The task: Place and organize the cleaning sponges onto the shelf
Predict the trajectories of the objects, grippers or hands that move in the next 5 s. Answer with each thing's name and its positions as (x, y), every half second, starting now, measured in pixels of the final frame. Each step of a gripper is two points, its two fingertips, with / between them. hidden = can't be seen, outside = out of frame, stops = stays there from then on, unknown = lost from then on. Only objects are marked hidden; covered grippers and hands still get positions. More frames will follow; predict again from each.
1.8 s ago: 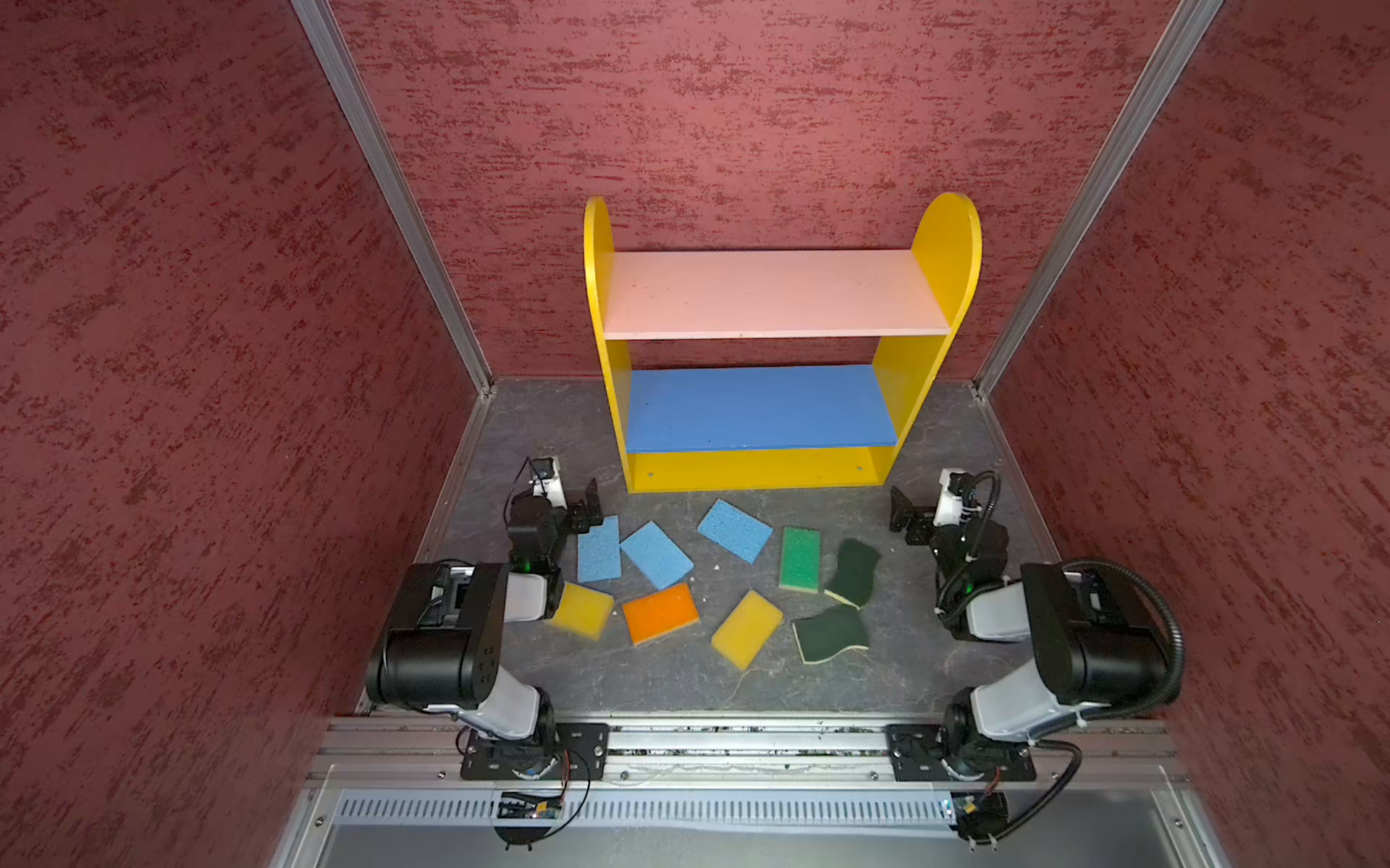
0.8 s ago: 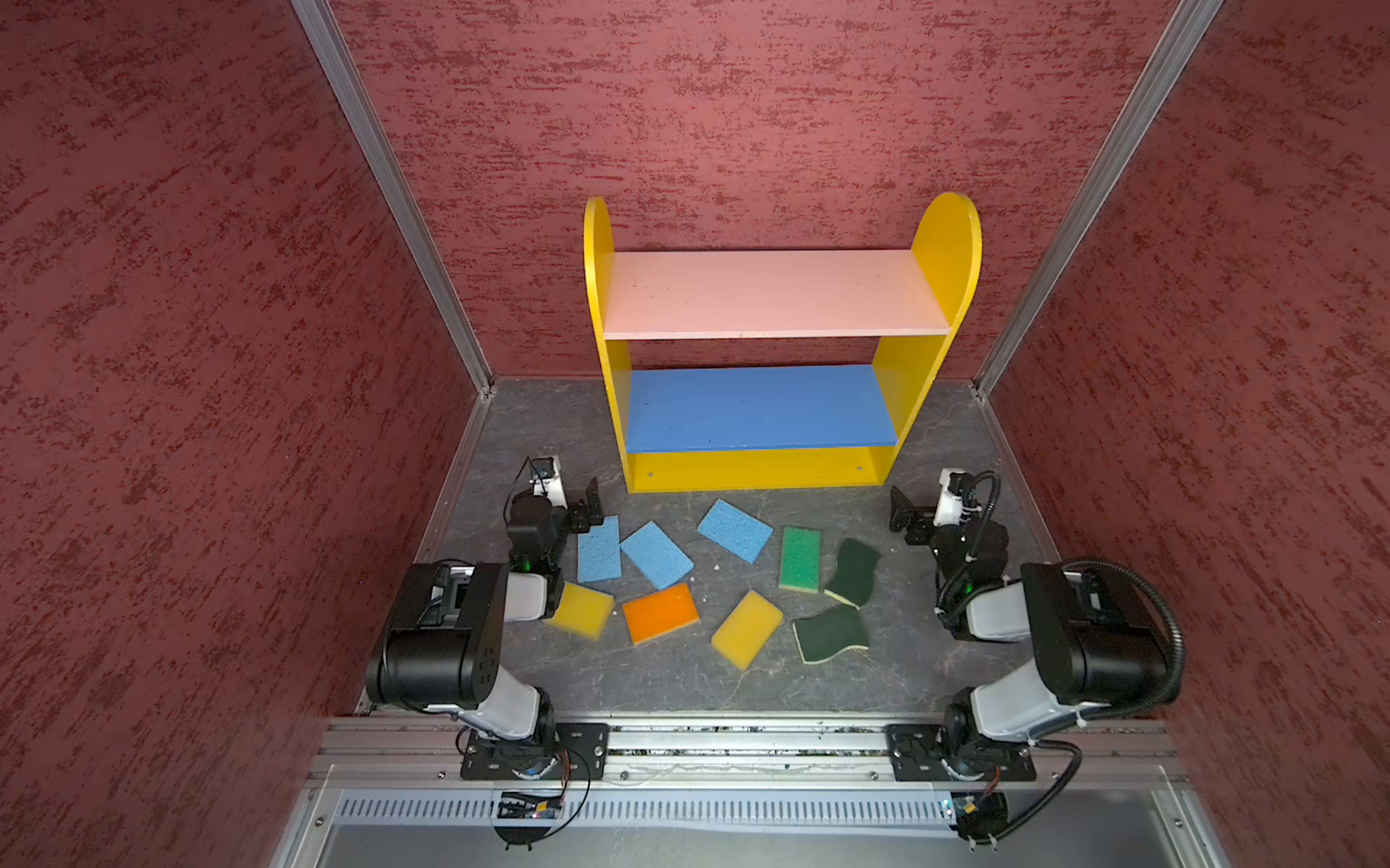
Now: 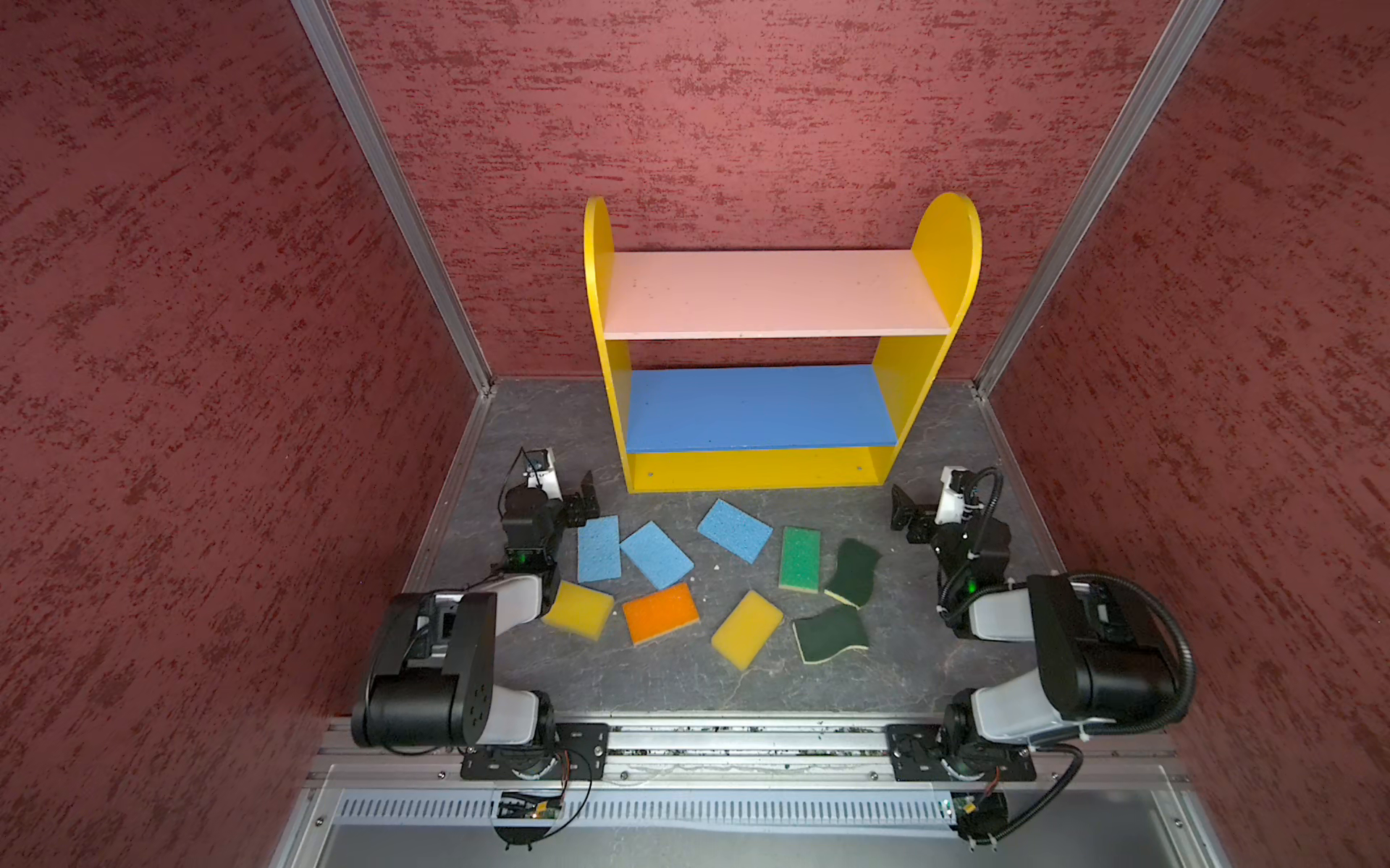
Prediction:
left gripper: (532, 475)/(589, 473) (544, 495)/(599, 494) (556, 515)/(610, 515) (566, 535)/(619, 532) (570, 546)/(622, 542) (570, 546)/(622, 543) (570, 543)/(623, 540) (576, 542)/(629, 538) (576, 536)/(628, 530) stops
right gripper: (897, 486)/(949, 484) (905, 484)/(936, 469) (913, 482)/(924, 455) (914, 484)/(913, 453) (910, 487)/(907, 457) stops

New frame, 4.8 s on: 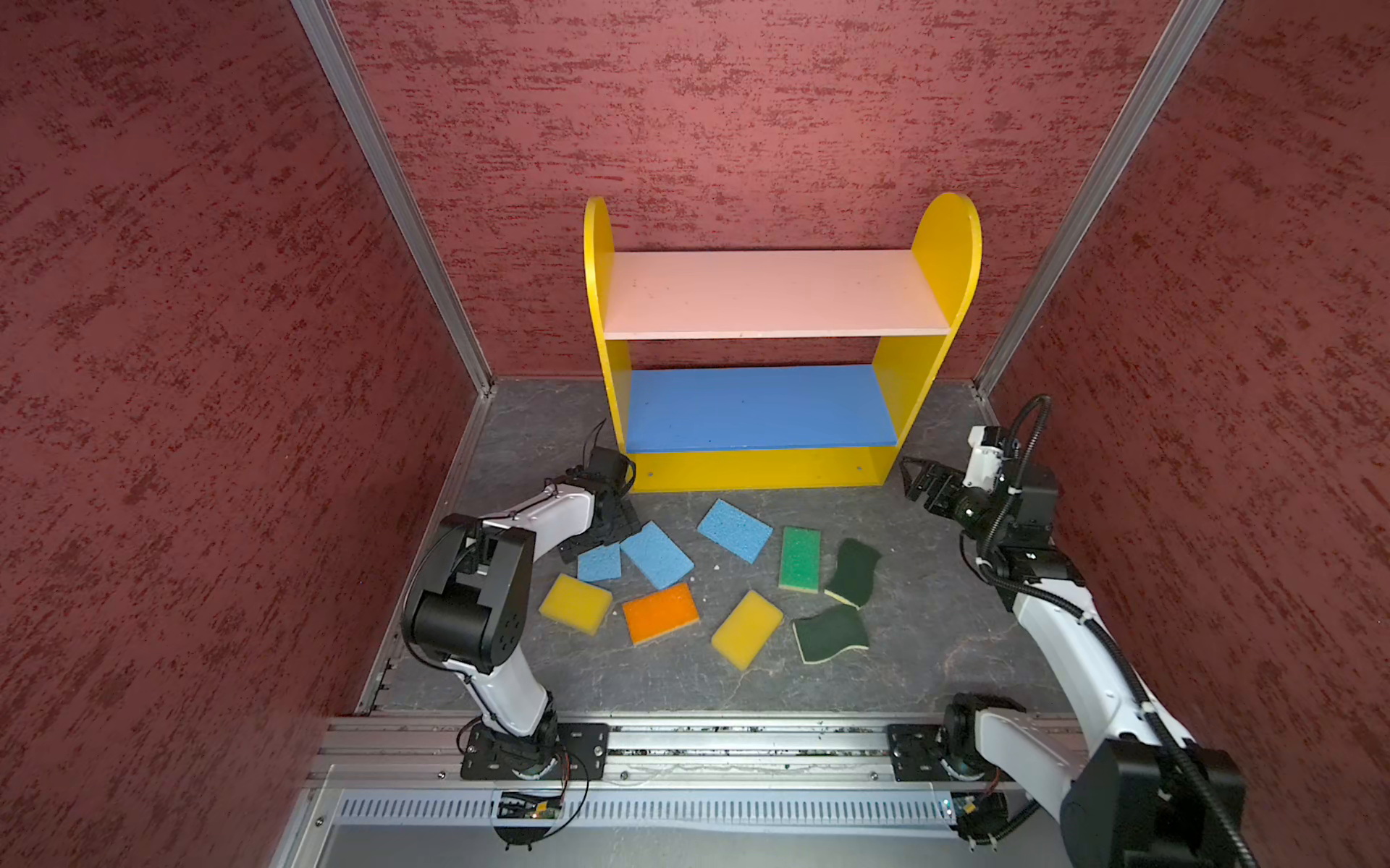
light blue sponge: (597, 549) (590, 542) (582, 536) (571, 512) stops
left gripper: (573, 542)/(632, 529) (564, 537)/(618, 521) (554, 532)/(604, 512) (545, 508)/(595, 490) (545, 514)/(602, 495) (549, 532)/(615, 512) stops

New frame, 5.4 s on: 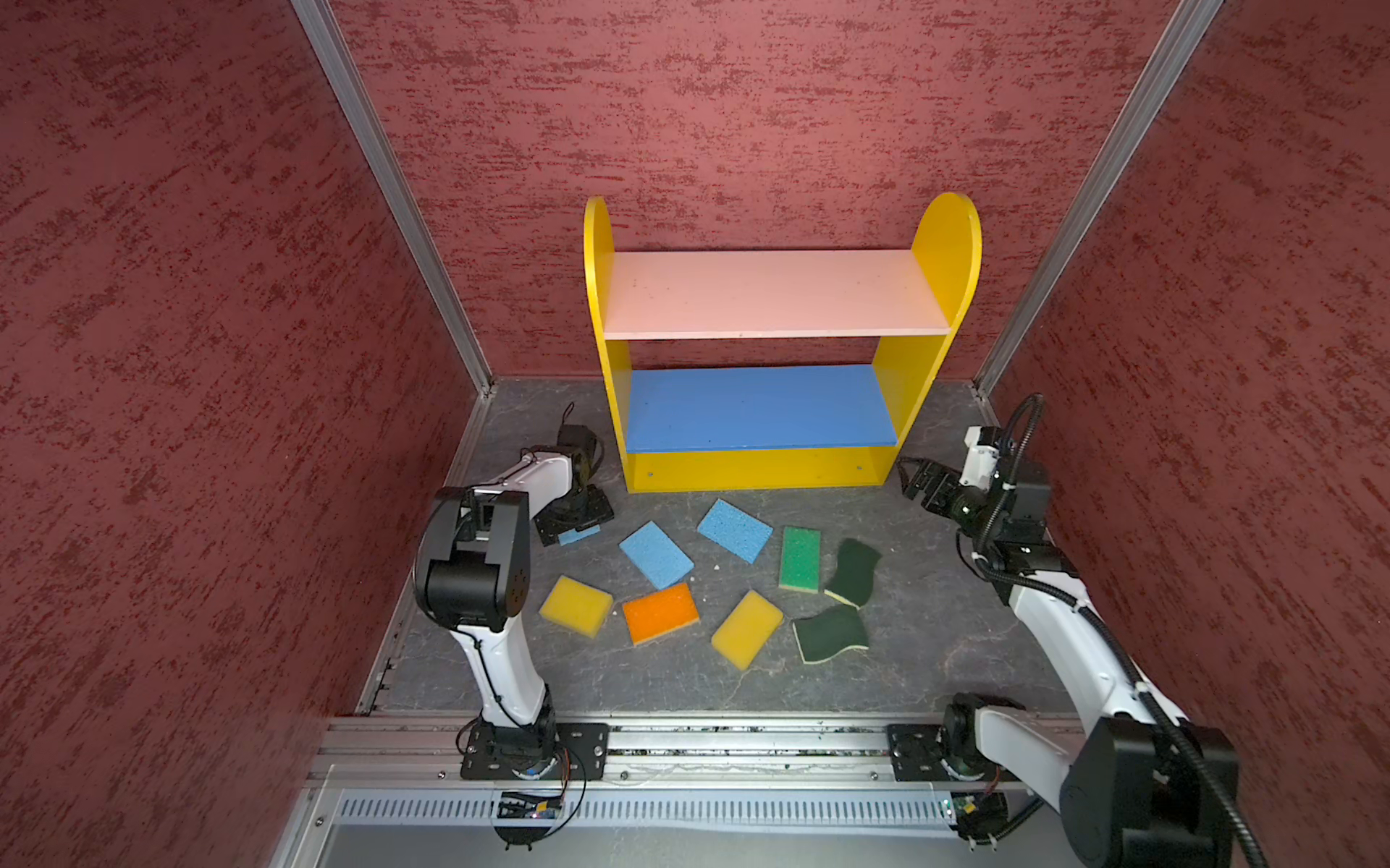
light blue sponge: (573, 516) (573, 516) (571, 519) (564, 510) (578, 503) (600, 466) (623, 422) (645, 371) (667, 302) (662, 265) (662, 260)
left gripper: (547, 527)/(608, 510) (552, 523)/(600, 510) (549, 525)/(595, 514) (542, 514)/(588, 507) (555, 507)/(602, 504) (575, 474)/(623, 472) (596, 433)/(644, 433) (617, 386)/(665, 386) (639, 319)/(688, 319) (636, 282)/(686, 282) (636, 278)/(686, 278)

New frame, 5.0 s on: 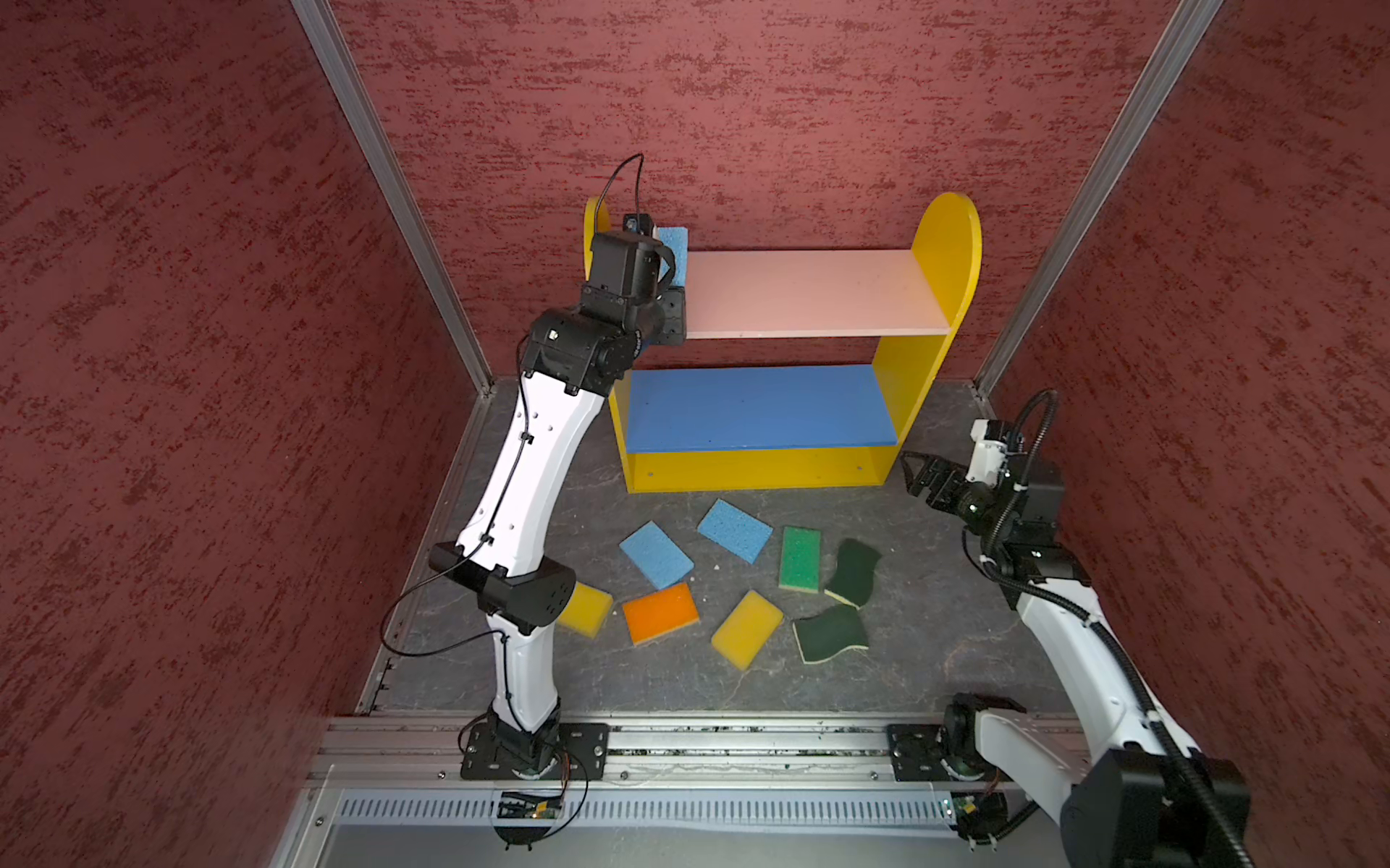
light blue sponge: (662, 260) (665, 265) (670, 272) (675, 280) (679, 285) stops

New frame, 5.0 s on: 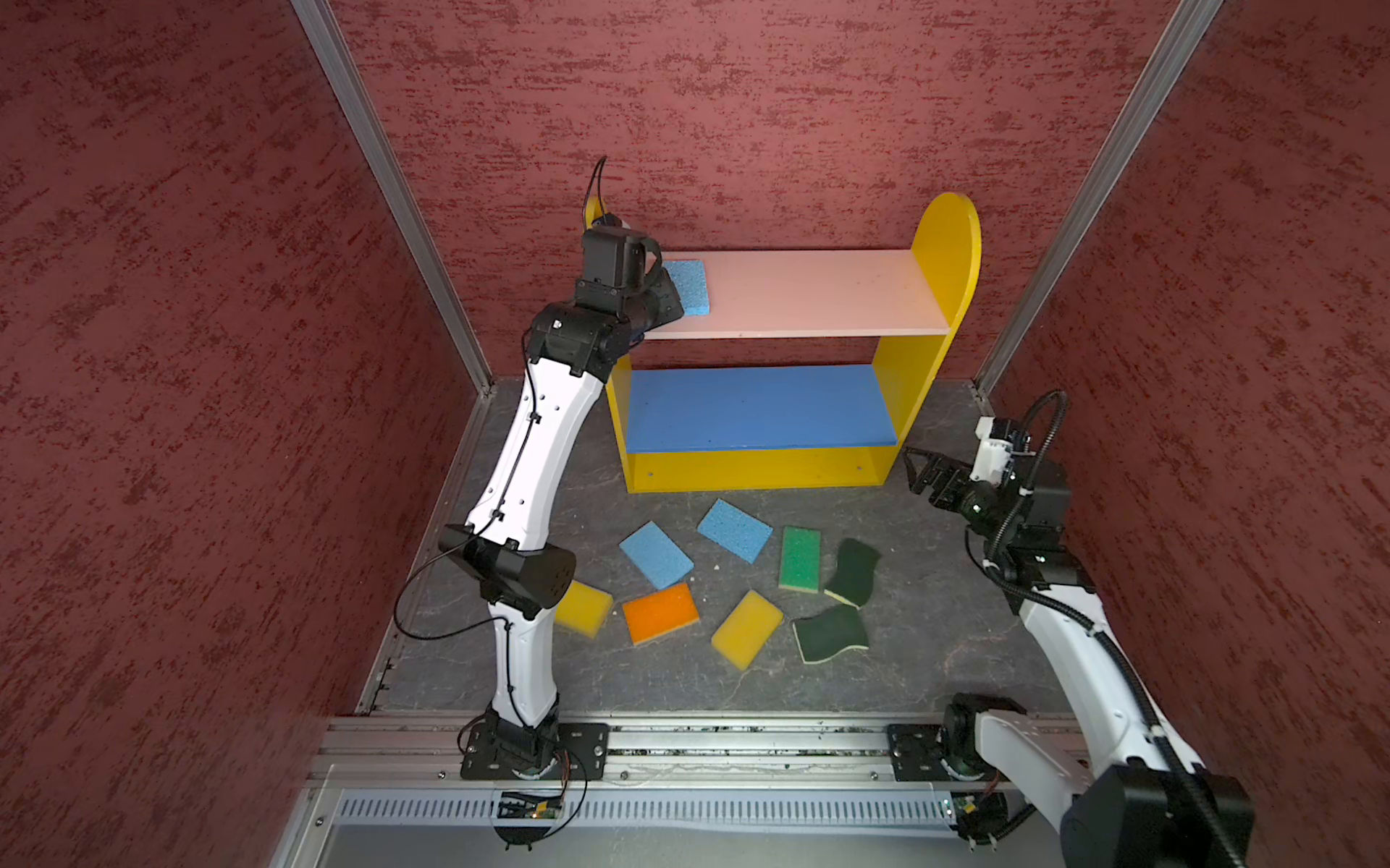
left gripper: (634, 282)/(671, 278) (634, 282)/(669, 278) (631, 283)/(667, 278) (625, 284)/(662, 278) (625, 295)/(669, 289) (628, 365)/(678, 360) (606, 448)/(658, 447) (594, 499)/(646, 499) (587, 522)/(639, 522) stops
right gripper: (912, 484)/(906, 449) (914, 484)/(908, 449) (914, 484)/(908, 449) (914, 484)/(908, 449) (914, 484)/(908, 449) (917, 488)/(910, 451) (908, 501)/(897, 463) (869, 519)/(853, 482) (791, 539)/(776, 508) (734, 551)/(735, 516) (742, 541)/(741, 506)

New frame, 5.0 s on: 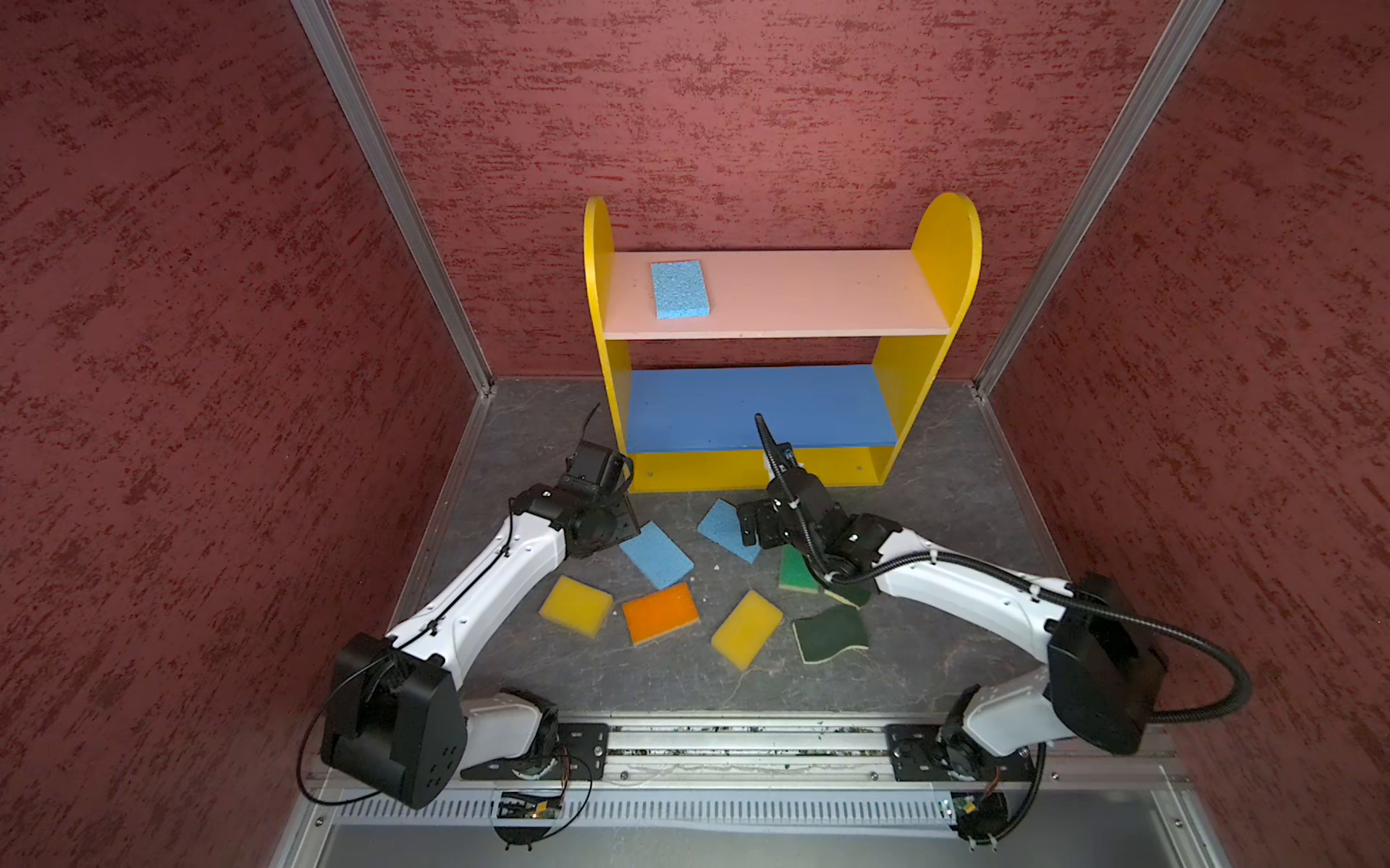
right gripper: (743, 540)/(741, 506) (734, 551)/(745, 516) (728, 549)/(747, 516) (728, 550)/(750, 516) (728, 549)/(751, 519) (728, 550)/(752, 519) (723, 553)/(751, 524) (711, 557)/(743, 532) (706, 553)/(739, 532) stops

